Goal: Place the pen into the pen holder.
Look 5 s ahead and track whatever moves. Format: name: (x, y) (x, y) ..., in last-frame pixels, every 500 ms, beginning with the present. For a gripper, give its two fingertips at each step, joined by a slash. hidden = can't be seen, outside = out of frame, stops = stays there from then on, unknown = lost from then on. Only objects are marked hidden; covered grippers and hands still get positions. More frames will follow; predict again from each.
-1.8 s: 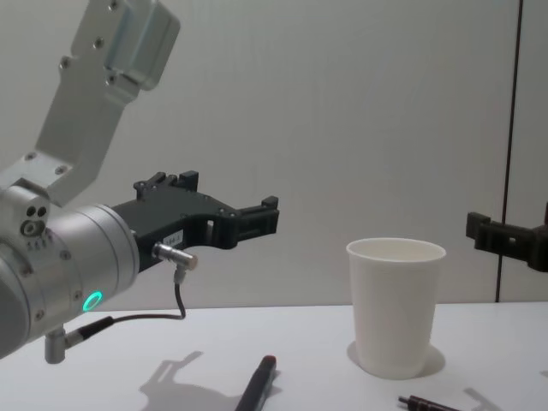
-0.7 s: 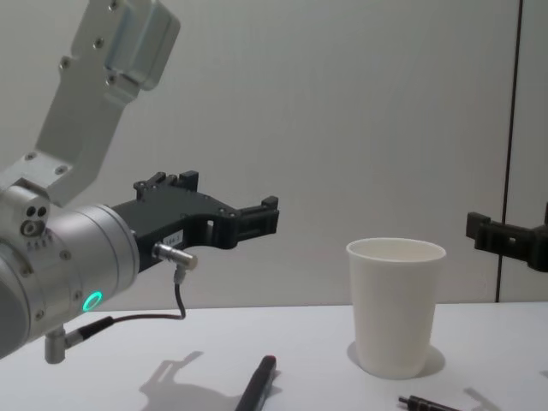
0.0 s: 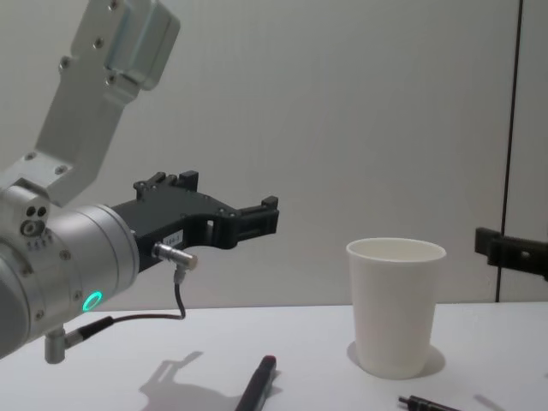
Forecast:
right gripper: (483, 239)/(546, 227) (505, 278)/(546, 263) (506, 339)/(546, 312) (504, 391)/(546, 349) (494, 409)/(544, 371) (480, 409)/(535, 386) (469, 409)/(522, 392) (460, 409)/(510, 395) (459, 409)/(508, 395) (459, 409)/(508, 397) (457, 409)/(506, 401)

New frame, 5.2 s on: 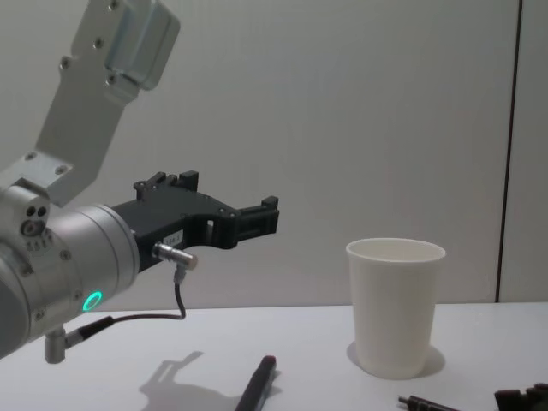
thin black pen: (466, 409) (466, 409) (466, 409) (470, 409) (479, 409) (480, 388) (478, 330) (478, 252) (474, 205) (451, 184) (429, 167)
right gripper: (456, 409)/(505, 402) (462, 409)/(498, 404) (464, 409)/(495, 405) (467, 409)/(493, 407) (474, 409)/(490, 409) (472, 387)/(487, 381) (469, 322)/(482, 315) (470, 241)/(484, 236) (461, 192)/(477, 187) (433, 167)/(450, 162) (412, 151)/(430, 146)

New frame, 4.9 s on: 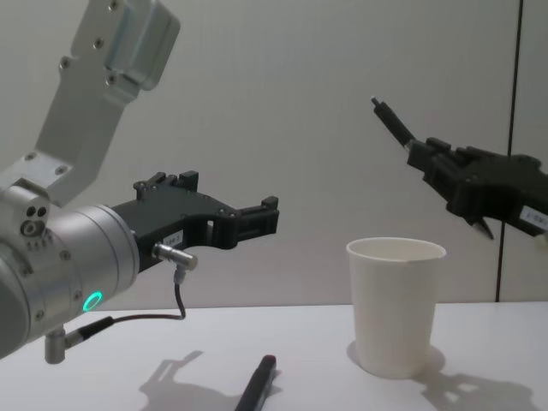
thin black pen: (432, 169) (415, 159) (400, 150) (393, 149) (384, 162) (378, 176) (384, 209) (391, 281) (390, 289) (386, 293) (386, 292)
white paper cup: (395, 307) (395, 307) (395, 307) (395, 307) (395, 307) (395, 307) (393, 305) (386, 300) stops
right gripper: (415, 152)/(433, 147) (400, 145)/(418, 140) (385, 138)/(402, 131) (378, 136)/(396, 130) (369, 148)/(386, 142) (362, 160)/(378, 155) (365, 179)/(384, 172) (360, 191)/(396, 175) (356, 193)/(412, 170) (367, 184)/(437, 161) (398, 182)/(471, 164)

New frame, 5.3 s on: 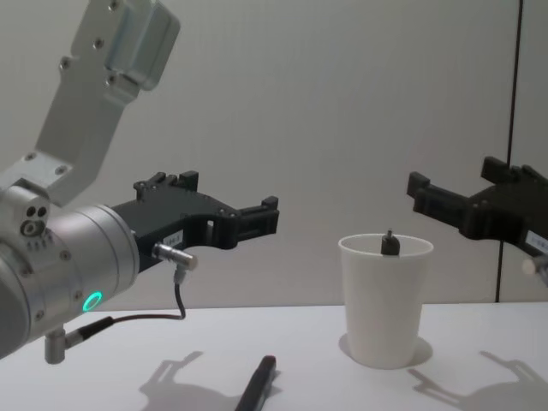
left gripper: (191, 180)/(271, 206) (191, 180)/(271, 206) (191, 180)/(271, 206) (191, 180)/(271, 206) (194, 183)/(274, 208) (188, 200)/(271, 224) (195, 234)/(282, 258) (206, 271)/(295, 296) (215, 305)/(307, 331) (214, 330)/(307, 355) (214, 354)/(307, 379)
right gripper: (416, 183)/(491, 168) (432, 193)/(509, 178) (467, 218)/(545, 205) (474, 223)/(546, 212) stops

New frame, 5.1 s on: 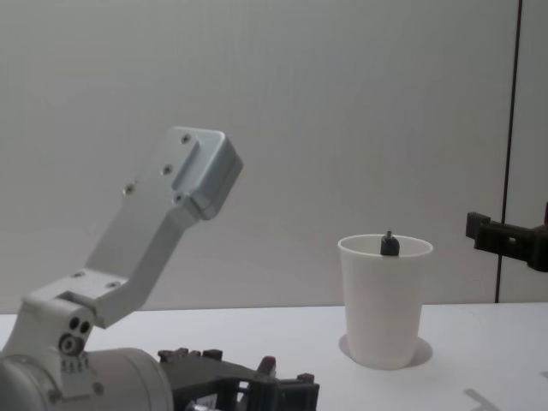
black marker with red ends: (250, 406) (250, 406) (250, 406) (250, 406) (250, 406) (250, 406) (250, 406) (250, 406) (253, 406) (252, 401) (239, 371)
left gripper: (214, 359)/(307, 384) (204, 377)/(296, 399) (194, 392)/(288, 409) (196, 395)/(291, 409) (201, 391)/(296, 408) (207, 394)/(301, 409) (207, 399)/(299, 409) (223, 403)/(289, 409) (241, 406)/(273, 409) (241, 401)/(263, 404) (228, 367)/(251, 372)

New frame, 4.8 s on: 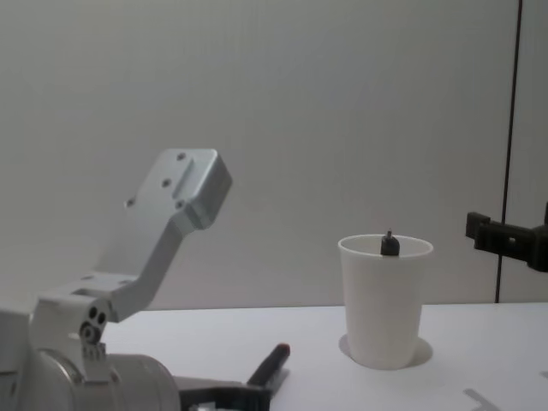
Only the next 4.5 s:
black marker with red ends: (248, 396) (225, 333) (221, 258) (259, 205) (317, 196) (355, 211) (377, 209) (404, 198) (417, 194) (421, 193)
left gripper: (237, 395)/(259, 398) (214, 326)/(238, 332) (205, 251)/(229, 258) (241, 199)/(265, 207) (297, 189)/(322, 197) (331, 204)/(357, 212) (353, 203)/(379, 211) (377, 193)/(405, 202) (389, 189)/(418, 198) (394, 188)/(422, 197)
right gripper: (474, 223)/(546, 212) (474, 223)/(546, 212) (474, 223)/(546, 212) (474, 223)/(546, 212) (474, 223)/(546, 212) (474, 223)/(546, 212) (474, 223)/(546, 212) (474, 223)/(546, 212) (475, 214)/(546, 203) (509, 203)/(546, 193)

